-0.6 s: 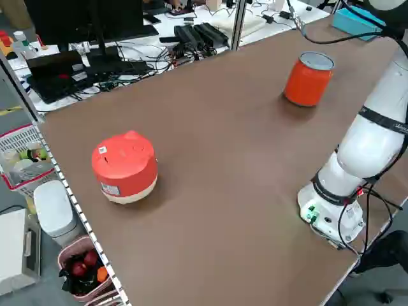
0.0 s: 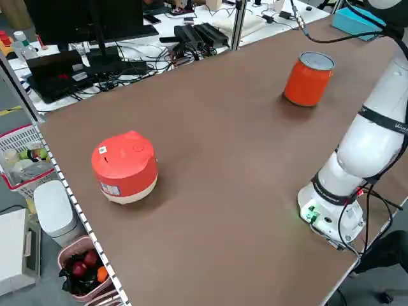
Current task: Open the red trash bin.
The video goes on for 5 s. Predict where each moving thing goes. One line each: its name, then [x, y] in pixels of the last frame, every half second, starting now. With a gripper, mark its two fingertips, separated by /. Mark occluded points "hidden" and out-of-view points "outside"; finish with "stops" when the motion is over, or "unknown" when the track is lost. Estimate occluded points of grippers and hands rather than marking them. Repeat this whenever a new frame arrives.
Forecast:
black robot gripper: outside outside outside [307, 43]/[336, 26] [305, 55]/[328, 46] [302, 61]/[327, 49] [302, 62]/[325, 53] [302, 62]/[324, 57] [302, 62]/[324, 59] [302, 62]/[325, 52] [302, 61]/[327, 45]

